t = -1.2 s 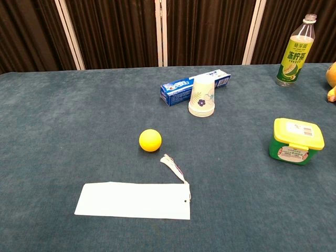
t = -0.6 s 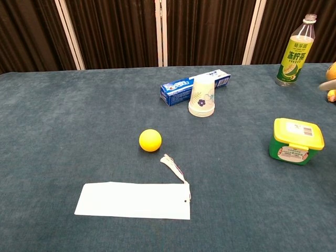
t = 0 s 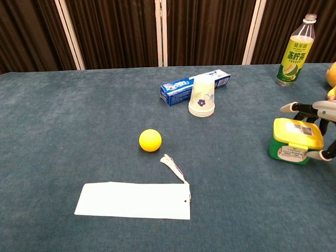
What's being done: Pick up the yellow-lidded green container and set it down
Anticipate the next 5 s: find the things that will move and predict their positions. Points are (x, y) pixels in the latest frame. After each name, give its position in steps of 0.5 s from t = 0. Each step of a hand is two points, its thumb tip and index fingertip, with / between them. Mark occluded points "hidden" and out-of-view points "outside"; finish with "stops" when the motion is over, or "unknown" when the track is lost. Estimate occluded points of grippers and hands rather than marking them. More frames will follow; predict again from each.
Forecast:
green container with yellow lid: (296, 141) (293, 141) (300, 155) (300, 158) (299, 156) (299, 156) (294, 156) (298, 161) (311, 169) (303, 160) (303, 167)
five-fingered robot hand: (306, 154)/(280, 110) (305, 151)/(278, 117) (315, 155)/(279, 128) (318, 136)/(279, 100) (329, 149)/(281, 102) (324, 173)/(274, 122) (304, 174)/(270, 131) (305, 169)/(274, 139) (318, 167)/(280, 146) (316, 153)/(268, 110) (323, 114)/(278, 60)

